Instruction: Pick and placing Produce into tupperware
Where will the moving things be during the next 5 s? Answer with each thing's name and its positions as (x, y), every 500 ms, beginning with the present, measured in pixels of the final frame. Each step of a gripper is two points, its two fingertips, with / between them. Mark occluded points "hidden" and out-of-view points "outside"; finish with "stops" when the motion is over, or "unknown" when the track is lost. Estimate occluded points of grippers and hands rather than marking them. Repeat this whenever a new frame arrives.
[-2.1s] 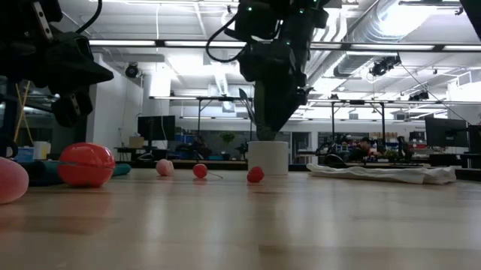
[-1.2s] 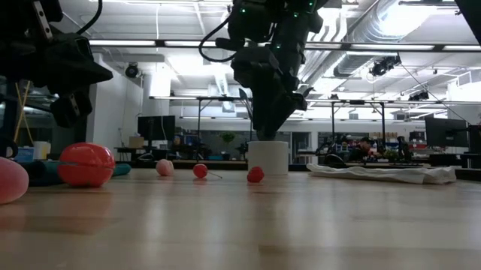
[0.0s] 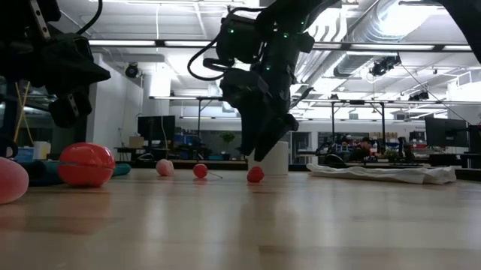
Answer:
small red strawberry: (256, 175) (256, 175) (256, 175) (256, 175) (256, 175) (252, 163) (246, 143) (244, 123) (252, 101) (260, 79) (269, 69)
robot's right gripper: (248, 155)/(258, 160) (252, 171)/(262, 174) (249, 171)/(260, 175) (248, 177)/(259, 180) (252, 178)/(260, 180) (252, 177)/(259, 179) (238, 145)/(245, 149) (240, 126)/(247, 130) (248, 106)/(254, 111) (259, 80)/(264, 85) (268, 69)/(272, 74)

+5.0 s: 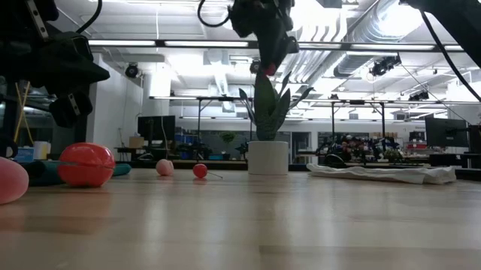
small red strawberry: (269, 69) (277, 41) (287, 16) (294, 4) hidden hidden hidden hidden hidden hidden hidden
robot's left gripper: (108, 77)/(108, 76) (108, 77)/(108, 76) (108, 77)/(108, 76) (108, 76)/(108, 76) (108, 76)/(108, 76) (107, 76)/(107, 76) (104, 76)/(104, 76) (102, 76)/(102, 76) (102, 76)/(102, 76) (98, 74)/(98, 74) (98, 74)/(98, 74)
robot's right gripper: (268, 69)/(272, 74) (269, 43)/(274, 49) (282, 14)/(287, 22) outside/(297, 2) outside outside outside outside outside outside outside

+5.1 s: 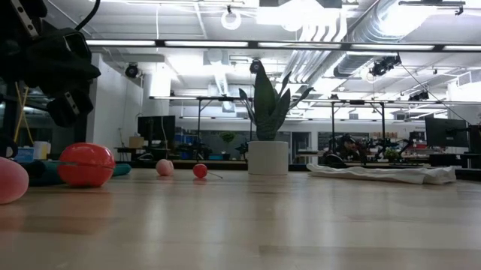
robot's left gripper: (98, 74)/(98, 74) (98, 74)/(98, 74) (98, 74)/(98, 74) (100, 76)/(100, 75) (100, 76)/(100, 76) (102, 69)/(102, 69) (107, 55)/(107, 55) (109, 44)/(109, 44) (96, 39)/(96, 39) (99, 59)/(99, 59) (106, 80)/(106, 80)
robot's right gripper: outside outside outside outside outside outside outside outside (438, 37)/(452, 56) (394, 36)/(405, 56) (374, 34)/(382, 55)

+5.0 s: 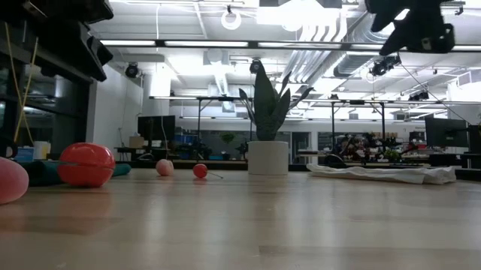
robot's left gripper: (106, 80)/(106, 80) (126, 93)/(124, 90) (143, 113)/(140, 110) (157, 128)/(153, 127) (158, 141)/(154, 141) (161, 143)/(157, 143) (167, 138)/(164, 139) (169, 140)/(164, 139) (166, 153)/(160, 152) (168, 154)/(162, 152) (169, 159)/(162, 157)
robot's right gripper: (374, 34)/(382, 55) (358, 41)/(365, 60) (350, 46)/(357, 63) (348, 48)/(355, 65) (344, 50)/(352, 67) (342, 52)/(350, 68) (342, 52)/(350, 68) stops

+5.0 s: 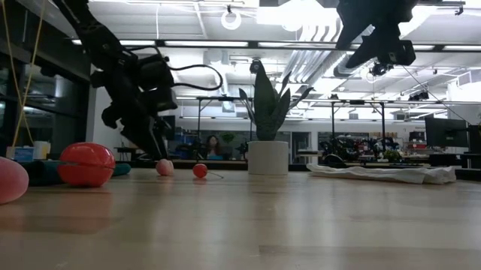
small pale pink fruit: (165, 167) (165, 167) (165, 167) (165, 167) (165, 167) (165, 167) (165, 167) (166, 164) (169, 150) (174, 114) (175, 82)
robot's left gripper: (169, 159)/(162, 157) (178, 162)/(173, 160) (170, 165)/(163, 163) (170, 165)/(164, 163) (170, 167)/(164, 165) (171, 172)/(164, 170) (170, 172)/(164, 170) (169, 172)/(165, 170) (174, 155)/(171, 152) (180, 120)/(178, 117) (179, 84)/(177, 79)

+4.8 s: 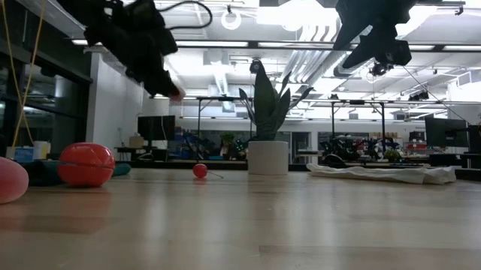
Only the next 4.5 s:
small pale pink fruit: (177, 93) (172, 66) (167, 39) (159, 11) hidden hidden hidden hidden hidden hidden
robot's left gripper: (181, 97)/(178, 92) (176, 67)/(175, 61) (172, 41)/(170, 32) (170, 15)/(168, 5) outside outside outside outside outside outside
robot's right gripper: (335, 52)/(344, 67) (335, 52)/(343, 67) (335, 52)/(343, 67) (334, 52)/(343, 68) (332, 52)/(341, 67) (317, 35)/(325, 52) outside/(323, 18) outside outside outside

